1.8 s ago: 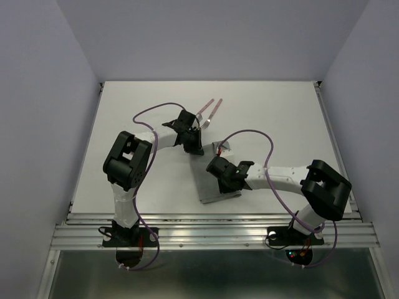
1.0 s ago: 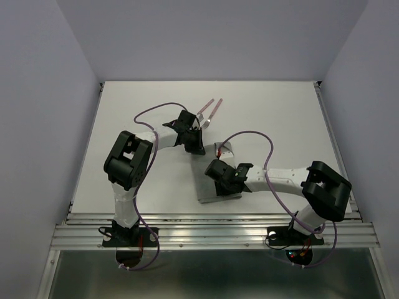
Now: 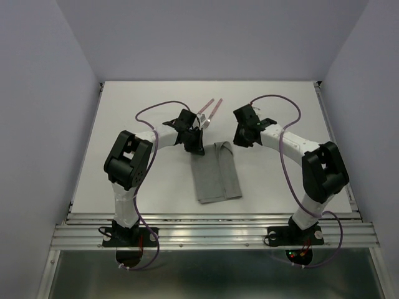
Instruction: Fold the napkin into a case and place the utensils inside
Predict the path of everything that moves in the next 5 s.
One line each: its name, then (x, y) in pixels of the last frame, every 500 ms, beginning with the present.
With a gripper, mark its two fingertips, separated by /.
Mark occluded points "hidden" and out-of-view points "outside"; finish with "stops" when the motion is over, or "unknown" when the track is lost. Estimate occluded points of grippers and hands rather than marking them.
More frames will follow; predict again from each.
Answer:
robot's left gripper: (204, 154)/(204, 154) (205, 153)/(205, 153) (208, 152)/(208, 152) (209, 151)/(209, 151) (210, 150)/(210, 150) (209, 149)/(209, 149) (219, 153)/(219, 153) (223, 156)/(223, 156) stops
robot's right gripper: (238, 143)/(238, 143) (231, 146)/(231, 146) (227, 149)/(227, 149) (223, 143)/(224, 143) (222, 144)/(222, 144) (222, 143)/(222, 143) (222, 143)/(222, 143) (222, 143)/(222, 143) (225, 145)/(226, 145) (230, 140)/(231, 141) (227, 144)/(228, 144)

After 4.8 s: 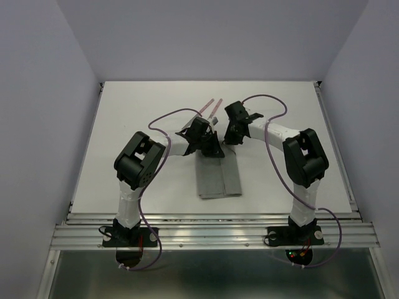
robot's left gripper: (223, 155)/(223, 155) (222, 155)/(222, 155) (212, 146)/(212, 146) (191, 157)/(198, 156) (193, 154)/(200, 153) (202, 151)/(202, 151) (208, 151)/(208, 151) (220, 152)/(220, 152) (226, 152)/(226, 152) (230, 156)/(230, 156) (231, 154)/(231, 154)
robot's right gripper: (228, 142)/(228, 142) (228, 144)/(228, 144) (228, 144)/(228, 144) (227, 143)/(227, 144) (228, 144)/(228, 144) (232, 147)/(232, 147) (235, 152)/(235, 152) stops

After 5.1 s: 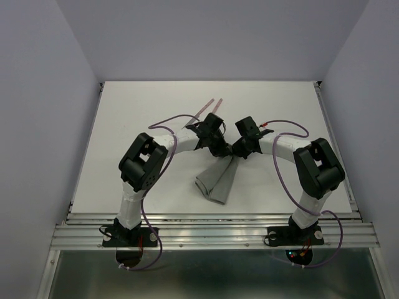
robot's left gripper: (231, 154)/(231, 154) (230, 156)/(232, 154) (227, 155)/(232, 152) (211, 149)/(222, 146) (197, 150)/(207, 148) (198, 155)/(206, 154) (206, 154)/(206, 154) (216, 153)/(216, 153) (227, 157)/(227, 157) (204, 151)/(219, 148) (199, 150)/(209, 148)

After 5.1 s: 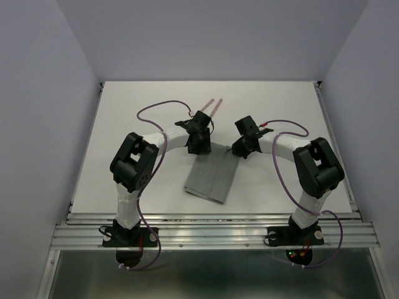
grey cloth napkin: (213, 173) (214, 173) (213, 172) (213, 173) (215, 174) (217, 176) (219, 178) stops
robot's left gripper: (199, 153)/(208, 152) (203, 152)/(212, 152) (202, 152)/(211, 151) (211, 152)/(211, 152) (213, 152)/(213, 152) (226, 160)/(226, 160) (232, 163)/(232, 163) stops
robot's right gripper: (235, 152)/(235, 152) (235, 152)/(235, 152) (235, 152)/(235, 152) (241, 159)/(241, 159) (241, 159)/(241, 159) (241, 159)/(241, 159) (241, 159)/(241, 159) (241, 159)/(241, 159) (241, 159)/(241, 159) (243, 158)/(243, 158) (246, 152)/(247, 153)

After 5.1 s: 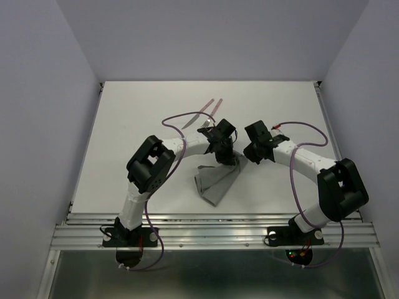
robot's right gripper: (248, 155)/(248, 155) (247, 158)/(247, 159) (243, 161)/(243, 161) (240, 158)/(240, 158) (240, 158)/(240, 158) (240, 158)/(241, 158) (239, 148)/(250, 158) (238, 151)/(249, 161) (236, 153)/(247, 162) (234, 150)/(245, 160) (231, 152)/(243, 161)

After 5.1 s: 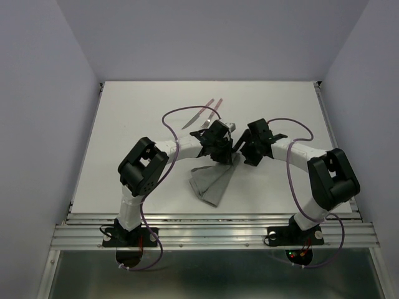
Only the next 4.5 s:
robot's left gripper: (228, 163)/(231, 163) (230, 163)/(231, 163) (231, 163)/(231, 163) (230, 163)/(230, 163) (227, 162)/(232, 164) (222, 155)/(231, 157) (194, 159)/(196, 159) (192, 171)/(193, 171) (195, 181)/(196, 181) (202, 181)/(203, 181)
robot's right gripper: (231, 152)/(242, 161) (230, 152)/(240, 160) (230, 152)/(239, 160) (233, 153)/(238, 157) stops

